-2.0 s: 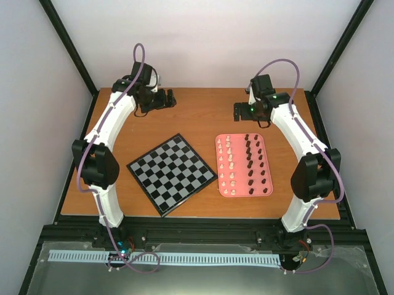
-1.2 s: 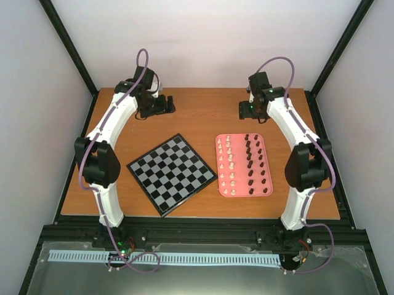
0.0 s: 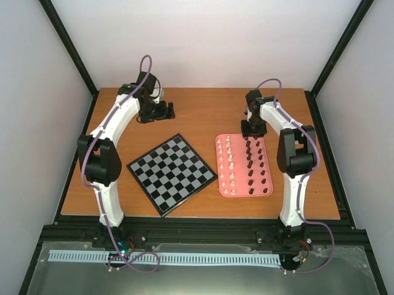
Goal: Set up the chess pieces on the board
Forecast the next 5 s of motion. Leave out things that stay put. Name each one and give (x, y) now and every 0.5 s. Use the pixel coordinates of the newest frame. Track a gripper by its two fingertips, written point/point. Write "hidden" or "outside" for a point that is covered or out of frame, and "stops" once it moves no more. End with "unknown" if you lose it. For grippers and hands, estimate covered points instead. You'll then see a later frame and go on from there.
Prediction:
dark chess rook: (247, 137) (247, 137) (247, 137) (247, 137) (247, 137) hidden hidden hidden hidden (207, 173) (207, 174)
robot's left gripper: (154, 120)/(174, 117) (154, 120)/(174, 117) (155, 121)/(175, 118) (155, 121)/(175, 118) (155, 121)/(175, 118) (155, 121)/(175, 118) (141, 129)/(161, 124) (133, 135)/(153, 128) stops
robot's right gripper: (244, 138)/(253, 138) (243, 139)/(251, 139) (244, 137)/(250, 137) (244, 137)/(249, 137) (245, 137)/(247, 137) (242, 126)/(244, 126) (207, 149)/(208, 148) (206, 173)/(208, 172) (205, 171)/(207, 170) (207, 173)/(209, 172) (208, 173)/(210, 172)

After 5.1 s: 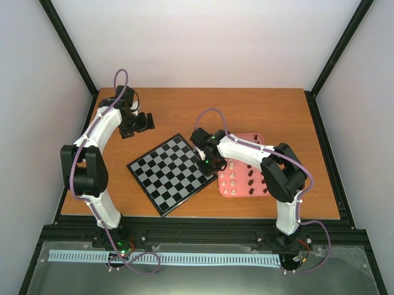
robot's right gripper: (208, 173)/(210, 172) (205, 175)/(210, 173) (207, 150)/(218, 147) (241, 141)/(250, 140) (243, 144)/(252, 143) (244, 146)/(251, 145) (246, 144)/(249, 144) (237, 134)/(239, 134) (201, 162)/(203, 161) (195, 173)/(197, 172) (198, 177)/(200, 176)

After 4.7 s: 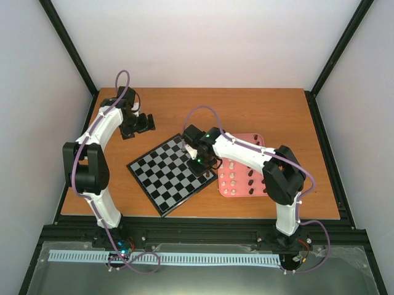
robot's right gripper: (196, 174)/(198, 173) (198, 178)/(200, 177) (200, 179)/(202, 177) (199, 179)/(203, 177) (196, 172)/(203, 167) (233, 144)/(242, 143) (244, 152)/(254, 150) (246, 154)/(254, 152) (247, 151)/(249, 151) (233, 135)/(235, 135) (191, 164)/(192, 163)

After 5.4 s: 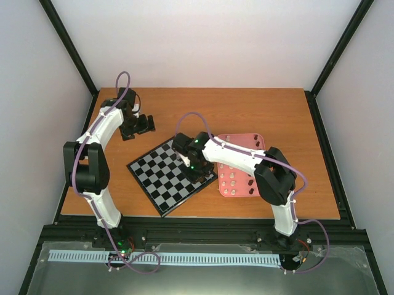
robot's right gripper: (194, 181)/(196, 180) (193, 183)/(195, 182) (194, 183)/(196, 182) (195, 183)/(196, 181) (194, 183)/(197, 181) (194, 184)/(198, 180) (196, 164)/(205, 159) (239, 147)/(250, 146) (243, 157)/(254, 156) (245, 157)/(252, 156) (249, 157)/(251, 156)

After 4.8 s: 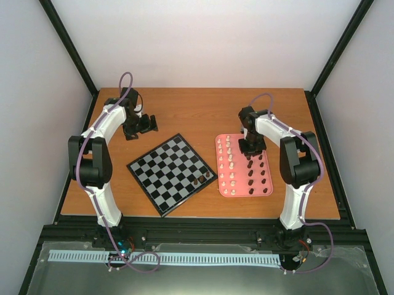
tall dark chess piece: (249, 157) (249, 149) hidden hidden hidden hidden (189, 186) stops
robot's right gripper: (247, 157)/(252, 156) (249, 150)/(251, 150) (200, 142)/(202, 141) (185, 177)/(187, 175) (185, 184)/(187, 183) (188, 186)/(190, 185) (188, 187)/(190, 185) (189, 189)/(192, 185) (185, 179)/(193, 172) (235, 153)/(247, 150) (243, 163)/(255, 161)

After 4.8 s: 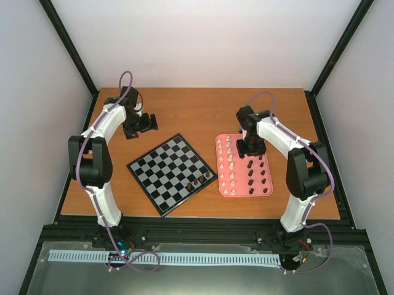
tall dark chess piece: (250, 164) (250, 164) (250, 164) hidden hidden hidden hidden hidden (183, 190) stops
robot's left gripper: (139, 136)/(158, 129) (139, 137)/(158, 130) (139, 139)/(158, 132) (139, 139)/(158, 132) (137, 137)/(157, 130) (135, 135)/(155, 128) (116, 147)/(134, 134) (113, 144)/(130, 130) stops
robot's right gripper: (242, 158)/(254, 156) (244, 166)/(254, 164) (246, 166)/(252, 165) (250, 160)/(252, 159) (212, 146)/(214, 145) (183, 179)/(185, 178) (180, 191)/(182, 190) (182, 194)/(184, 192) (184, 192)/(186, 191) (184, 193)/(187, 190) (181, 192)/(187, 188)

